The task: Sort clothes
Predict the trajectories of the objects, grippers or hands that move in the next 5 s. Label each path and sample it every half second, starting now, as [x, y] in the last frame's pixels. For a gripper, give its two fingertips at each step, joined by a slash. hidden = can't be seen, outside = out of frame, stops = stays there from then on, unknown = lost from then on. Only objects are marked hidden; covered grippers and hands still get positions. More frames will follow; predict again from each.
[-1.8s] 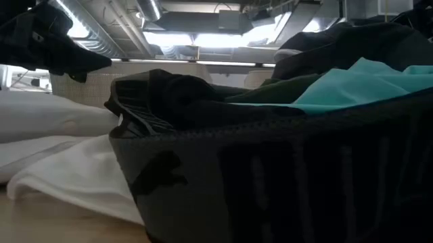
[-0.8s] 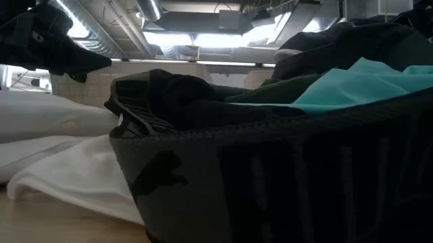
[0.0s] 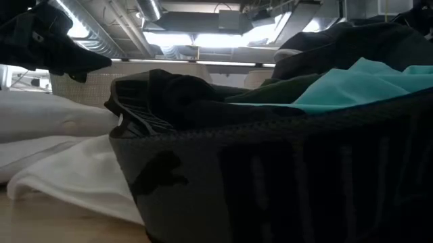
black garment: [362, 66] [362, 66] [362, 66] [362, 66] [362, 66] [362, 66] [362, 67] [361, 72] [359, 83] [359, 89] [357, 83]
robot's left gripper: [110, 62]/[110, 62] [110, 62]/[110, 62] [111, 38]/[111, 38] [109, 26]/[109, 25] stops
robot's right gripper: [332, 59]/[332, 59] [330, 28]/[330, 28] [321, 3]/[321, 4] [302, 2]/[302, 2] [277, 12]/[277, 15] [307, 7]/[305, 33] [321, 15]/[314, 40] [323, 64]/[320, 63] [317, 109]/[314, 105] [318, 122]/[317, 119] [318, 109]/[318, 108]

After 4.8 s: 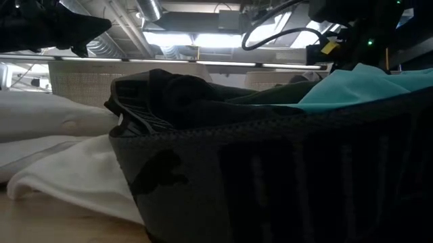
black garment: [359, 89] [354, 73] [338, 49] [315, 39] [287, 31] [299, 31] [309, 34] [314, 49] [315, 65] hidden hidden
robot's left gripper: [109, 23]/[109, 23] [109, 23]/[109, 23] [109, 23]/[109, 23] [109, 23]/[109, 23] [109, 23]/[109, 23] [109, 23]/[109, 23] [109, 24]/[109, 23] [109, 26]/[109, 26] [110, 28]/[109, 28] [110, 31]/[110, 31] [110, 32]/[110, 32]
robot's right gripper: [317, 121]/[317, 120] [312, 70]/[312, 69] [291, 23]/[291, 22] outside outside outside outside [288, 8]/[289, 7] [287, 51]/[288, 50] [282, 89]/[283, 88] [284, 99]/[285, 98]

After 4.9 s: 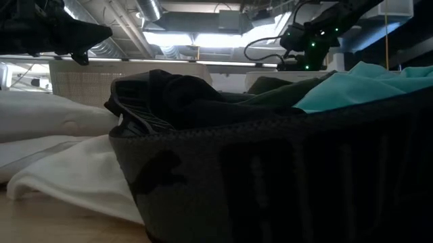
dark green buttoned shirt: [279, 98] [279, 98] [279, 98] [279, 98] [279, 98] [279, 98] [279, 98] [279, 98] [278, 99] [278, 100] [268, 93]
robot's right gripper: [284, 99]/[285, 98] [281, 101]/[285, 98] [282, 74]/[288, 70] [273, 44]/[279, 42] [257, 22]/[261, 24] [255, 28]/[255, 34] [259, 48]/[254, 55] [268, 65]/[260, 72] [272, 112]/[264, 111] [267, 123]/[263, 119] [258, 94]/[257, 94]

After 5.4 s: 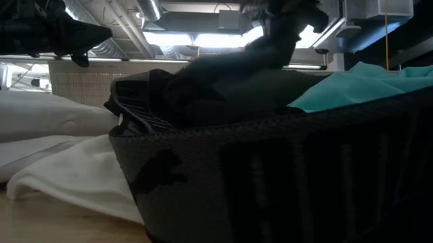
dark green buttoned shirt: [258, 85] [261, 77] [263, 70] [271, 62] [297, 54] [313, 46] [313, 39] [306, 35] [299, 38] [301, 46] [301, 55]
robot's right gripper: [249, 66]/[249, 66] [256, 35]/[256, 34] outside outside outside outside outside outside outside outside outside

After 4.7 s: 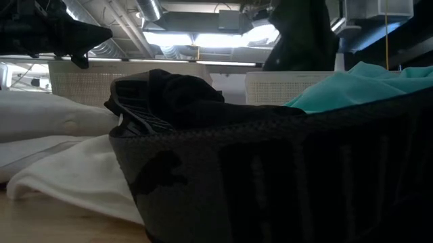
dark green buttoned shirt: [302, 49] [300, 59] [300, 72] hidden hidden hidden hidden hidden hidden hidden [283, 81]
robot's right gripper: outside [291, 3]/[292, 3] [285, 44]/[285, 44] [287, 83]/[287, 82] [284, 114]/[284, 113] [284, 127]/[285, 127] [284, 122]/[285, 122] [281, 106]/[287, 104] [290, 79]/[296, 78] [273, 64]/[280, 64] [274, 55]/[280, 57]

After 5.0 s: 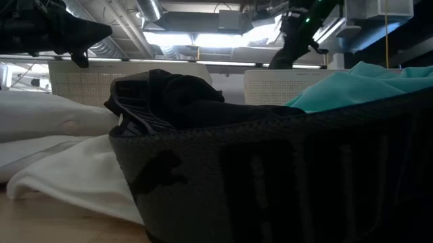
dark green buttoned shirt: [283, 81] [292, 76] hidden hidden hidden hidden hidden hidden hidden hidden hidden
turquoise garment: [364, 95] [364, 95] [364, 95] [364, 95] [364, 95] [364, 95] [364, 95] [364, 97] [365, 101] [359, 102] [335, 95]
robot's right gripper: [274, 55]/[280, 57] [289, 37]/[294, 43] [280, 37]/[288, 43] [276, 9]/[278, 21] [266, 16]/[261, 32] [263, 28]/[253, 42] [274, 75]/[258, 87] [287, 133]/[264, 137] [278, 144]/[269, 143] [267, 134]/[265, 134] [250, 79]/[250, 79]

